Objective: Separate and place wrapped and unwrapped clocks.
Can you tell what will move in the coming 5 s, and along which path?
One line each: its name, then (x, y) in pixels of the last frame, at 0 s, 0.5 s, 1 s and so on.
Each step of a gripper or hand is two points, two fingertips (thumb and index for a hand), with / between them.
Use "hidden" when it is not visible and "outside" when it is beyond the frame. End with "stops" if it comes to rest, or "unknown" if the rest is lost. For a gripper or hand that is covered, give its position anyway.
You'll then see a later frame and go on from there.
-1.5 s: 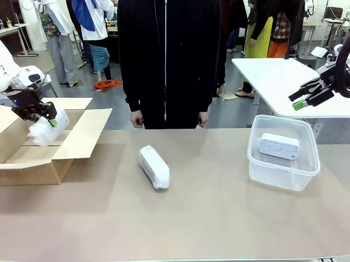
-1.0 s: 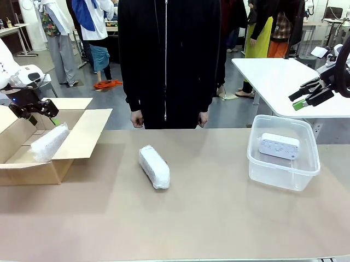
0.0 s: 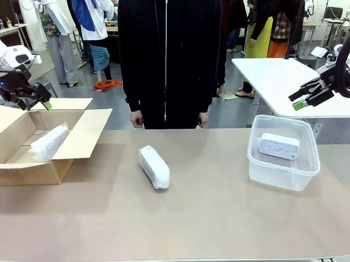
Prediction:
robot's left gripper: (49, 109)/(27, 109) (47, 107)/(24, 107) (47, 108)/(25, 107) (47, 108)/(25, 107) (47, 107)/(24, 107) (37, 102)/(18, 98) (23, 100)/(12, 91) (11, 111)/(14, 99) outside/(9, 95) (1, 109)/(12, 95) (1, 109)/(12, 95)

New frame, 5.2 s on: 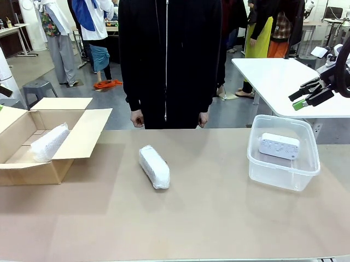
hand on the left: (143, 123)/(140, 126) (150, 118)/(143, 125) (157, 113)/(145, 123) (164, 108)/(148, 122) (166, 109)/(150, 123) (165, 108)/(149, 123) (162, 107)/(146, 122) stops
hand on the right: (199, 124)/(202, 127) (202, 123)/(204, 126) (205, 122)/(207, 125) (207, 121)/(209, 123) (208, 122)/(210, 125) (206, 123)/(208, 125) (202, 124)/(205, 126) (200, 123)/(203, 126) stops
robot's left gripper: (1, 109)/(12, 95) (1, 109)/(12, 95) (1, 109)/(12, 95) (1, 109)/(12, 95) (1, 109)/(12, 95) (1, 109)/(12, 95) (2, 109)/(12, 95) (4, 106)/(13, 93) (15, 107)/(20, 95) (28, 98)/(27, 90) (54, 100)/(48, 94)

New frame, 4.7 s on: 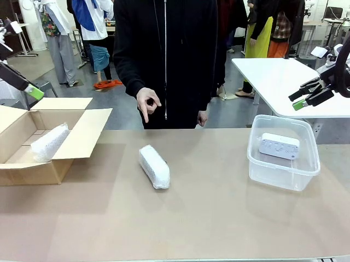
robot's left gripper: (39, 97)/(36, 91) (65, 105)/(57, 99) (89, 120)/(79, 111) (111, 124)/(99, 115) (123, 131)/(110, 121) (136, 141)/(124, 131) (139, 141)/(127, 131) (139, 142)/(127, 131) (143, 137)/(129, 128) (153, 128)/(130, 127) (156, 129)/(129, 133)

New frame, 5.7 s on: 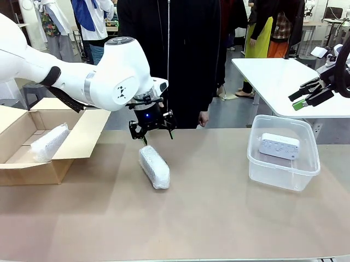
bubble-wrapped clock: (154, 167) (154, 167) (154, 167) (154, 167) (154, 167) (154, 168) (154, 166) (153, 159) (149, 148) (139, 136) (133, 131)
hand on the left: (163, 106)/(151, 122) (163, 106)/(151, 122) (163, 106)/(151, 122) (163, 106)/(151, 122) (163, 106)/(151, 122) (163, 106)/(151, 122) (162, 100)/(151, 113) (158, 86)/(151, 92) outside outside outside
robot's left gripper: (172, 137)/(147, 143) (164, 151)/(138, 157) (165, 154)/(140, 161) (166, 156)/(141, 164) (162, 158)/(142, 164) (158, 161)/(147, 163) (154, 161)/(150, 162) (156, 155)/(150, 156) (158, 140)/(144, 142) (143, 127)/(136, 127) (143, 122)/(129, 122)

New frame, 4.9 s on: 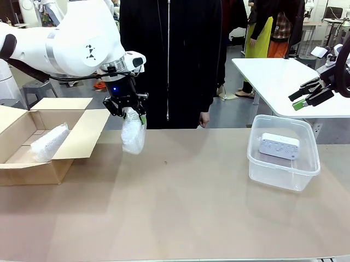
bubble-wrapped clock: (133, 131) (133, 132) (133, 132) (133, 132) (133, 132) (110, 126) (88, 130) (65, 132) (52, 131) (47, 132) (48, 134)
robot's left gripper: (143, 122)/(128, 123) (143, 123)/(129, 124) (143, 123)/(129, 124) (143, 123)/(129, 124) (142, 123)/(128, 124) (121, 117)/(106, 118) (97, 124)/(83, 124) (75, 123)/(62, 124) (62, 124)/(49, 123) (55, 124)/(43, 124) (59, 128)/(48, 129)

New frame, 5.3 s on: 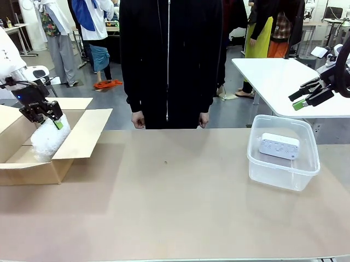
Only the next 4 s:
bubble-wrapped clock: (50, 135) (51, 136) (52, 138) (54, 138) (56, 138) stops
robot's left gripper: (60, 128)/(48, 129) (61, 127)/(42, 129) (60, 124)/(41, 126) (55, 119)/(34, 117) (55, 113)/(33, 108) (55, 108)/(31, 104) stops

